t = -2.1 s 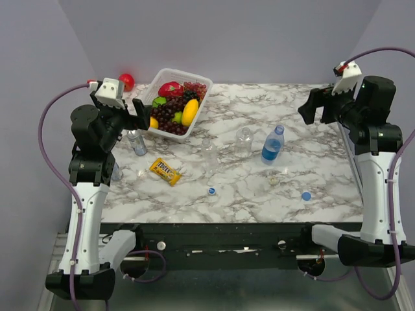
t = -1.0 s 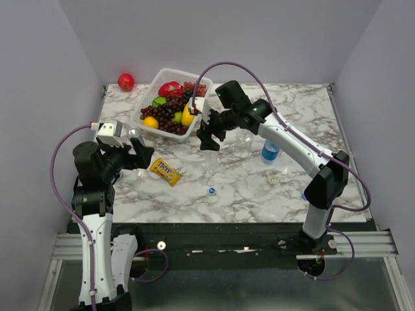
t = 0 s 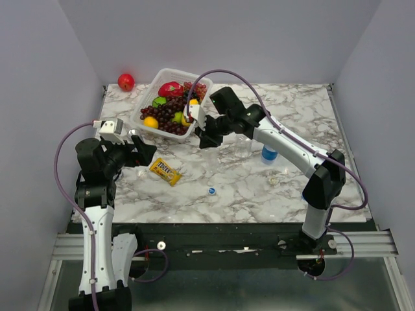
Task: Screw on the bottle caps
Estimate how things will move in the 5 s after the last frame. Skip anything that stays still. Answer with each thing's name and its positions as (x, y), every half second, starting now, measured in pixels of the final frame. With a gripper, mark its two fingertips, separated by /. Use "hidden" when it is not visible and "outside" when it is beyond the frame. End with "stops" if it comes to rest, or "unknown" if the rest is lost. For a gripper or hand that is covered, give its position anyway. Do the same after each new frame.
clear plastic bottle: (209, 156) (206, 148) (203, 146) (202, 147) (206, 150) (205, 157) (197, 167) (205, 168) (207, 166) (207, 164) (207, 161)
robot's left gripper: (136, 144)/(156, 146) (161, 152)/(177, 165) (184, 149)/(196, 167) (192, 146)/(204, 164) (192, 142)/(203, 162) (190, 148)/(200, 169) (185, 166)/(193, 187) (189, 154)/(205, 165) (188, 173)/(208, 177) (194, 173)/(213, 175) (200, 166)/(216, 168)
robot's right gripper: (200, 145)/(201, 141) (199, 137)/(200, 132) (198, 130)/(199, 125) (196, 133)/(197, 128) (197, 137)/(197, 134) (200, 137)/(200, 137) (216, 148)/(219, 138) (221, 134)/(231, 115) (230, 134)/(241, 117) (237, 141)/(247, 124) (238, 144)/(248, 126)

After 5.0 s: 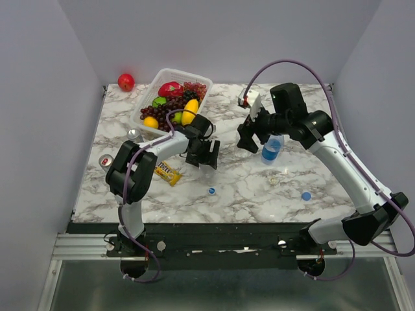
clear plastic bottle: (207, 161) (210, 155) (195, 153) (164, 138) (141, 126) (141, 126) (141, 126) (143, 126) (154, 132) (171, 153) (190, 178)
blue and white bottle cap: (211, 191) (211, 191) (211, 191) hidden hidden hidden hidden hidden hidden hidden (222, 155)
robot's left gripper: (200, 166)/(216, 168) (205, 169)/(214, 171) (199, 171)/(204, 177) (155, 146)/(163, 150) (144, 139)/(153, 142) (146, 140)/(155, 143) (146, 138)/(155, 142) (148, 140)/(157, 143) (151, 141)/(159, 145) (170, 154)/(176, 162) (198, 185)/(200, 194)
robot's right gripper: (238, 144)/(248, 126) (239, 147)/(249, 129) (241, 155)/(247, 137) (219, 192)/(214, 174) (214, 202)/(207, 188) (212, 196)/(207, 186) (212, 195)/(208, 187) (212, 195)/(209, 188) (213, 194)/(210, 188) (221, 161)/(219, 152) (223, 160)/(221, 151)

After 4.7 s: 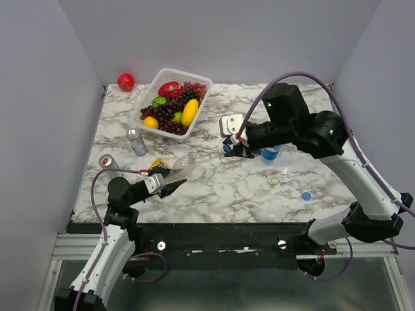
clear plastic bottle: (180, 170) (198, 183) (198, 183) (198, 182) (199, 181) (197, 175) (194, 168) (192, 165) (195, 168) (203, 170) (203, 168)
blue and white bottle cap: (225, 148) (220, 159) (216, 172) (214, 172) (214, 170) (211, 162) hidden hidden (211, 157) (219, 160) hidden
robot's left gripper: (183, 170)/(187, 179) (202, 183)/(204, 193) (203, 183)/(204, 193) (203, 183)/(204, 192) (203, 183)/(205, 192) (201, 176)/(204, 185) (196, 168)/(200, 176) (191, 167)/(196, 175) (195, 166)/(199, 175) (201, 173)/(203, 182) (202, 174)/(204, 183)
robot's right gripper: (224, 154)/(223, 144) (221, 163)/(218, 155) (220, 173)/(216, 165) (218, 175)/(214, 166) (216, 175)/(213, 167) (213, 168)/(210, 160) (203, 156)/(205, 150) (201, 150)/(206, 146) (200, 147)/(207, 128) (230, 174)/(222, 144) (223, 182)/(213, 154)

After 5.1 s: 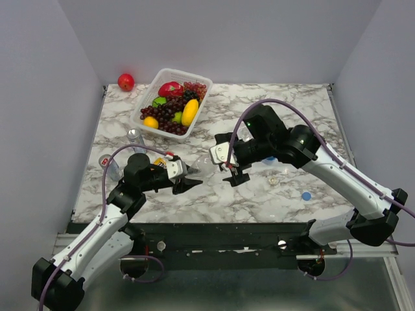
clear plastic bottle: (203, 167) (198, 161) (202, 167) (200, 164) (196, 158) (195, 160) (197, 167) (196, 165) (195, 163) (196, 168) (195, 175)
blue and white bottle cap: hidden (211, 144) hidden hidden (207, 139) hidden hidden hidden (211, 148) (213, 159) (215, 169)
robot's left gripper: (201, 172)/(203, 181) (199, 169)/(201, 177) (200, 175)/(201, 184) (199, 172)/(200, 180) (194, 163)/(197, 170) (192, 171)/(194, 179) (193, 171)/(195, 179) (194, 171)/(196, 180) (195, 172)/(197, 179) (189, 171)/(191, 180) (187, 177)/(188, 186)
robot's right gripper: (223, 179)/(213, 151) (225, 171)/(223, 144) (220, 174)/(213, 146) (220, 175)/(212, 147) (228, 182)/(223, 156) (223, 170)/(219, 142) (219, 178)/(209, 151) (219, 177)/(211, 150) (220, 176)/(216, 149) (232, 174)/(230, 152) (224, 178)/(216, 158)

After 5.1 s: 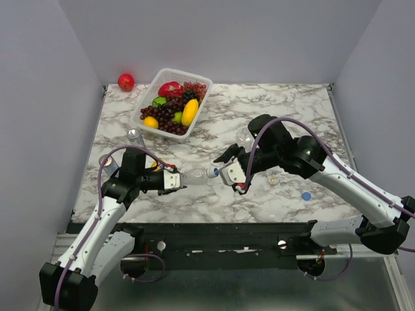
clear plastic bottle: (195, 176) (195, 175) (195, 174) (190, 155) (193, 155) (196, 157) (197, 154) (197, 149) (198, 140) (204, 138) (210, 133)
blue and white bottle cap: (215, 172) (213, 170) (212, 169) (206, 144) (208, 142) (210, 141) (209, 137) (208, 131) (203, 121) hidden hidden
robot's left gripper: (187, 177)/(188, 186) (188, 175)/(189, 184) (189, 174)/(189, 183) (183, 158)/(187, 166) (187, 161)/(190, 169) (195, 165)/(198, 173) (196, 162)/(199, 170) (196, 160)/(199, 168) (197, 145)/(203, 149) (184, 142)/(204, 148) (167, 148)/(186, 159)
robot's right gripper: (223, 180)/(214, 161) (220, 179)/(211, 164) (215, 173)/(211, 166) (201, 144)/(201, 139) (210, 130)/(212, 119) (212, 143)/(211, 129) (209, 139)/(208, 132) (208, 138)/(207, 133) (199, 118)/(204, 115) (200, 112)/(207, 110) (207, 114)/(212, 109)

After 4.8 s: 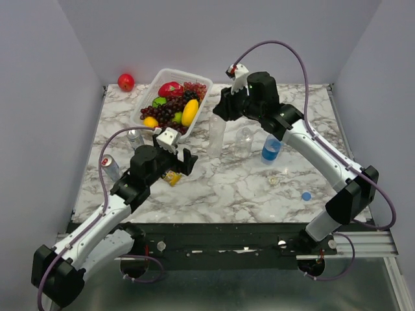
clear plastic bottle: (217, 133) (202, 132) (200, 135) stops
blue and white bottle cap: hidden (202, 113) (197, 117) (196, 118) (195, 119) (194, 118) stops
robot's left gripper: (178, 145)/(197, 155) (157, 140)/(178, 149) (147, 136)/(169, 144) (149, 135)/(170, 144) (149, 136)/(171, 144) (149, 135)/(171, 143) (150, 135)/(171, 143) (151, 135)/(173, 144) (153, 134)/(174, 143) (160, 138)/(180, 149) (162, 139)/(181, 150)
robot's right gripper: (214, 110)/(219, 107) (199, 116)/(202, 110) (195, 122)/(197, 116) (193, 122)/(196, 117) (193, 123)/(196, 117) (192, 126)/(197, 116) (192, 126)/(198, 115) (192, 127)/(199, 115) (203, 129)/(210, 116) (234, 125)/(241, 113) (239, 133)/(246, 123)

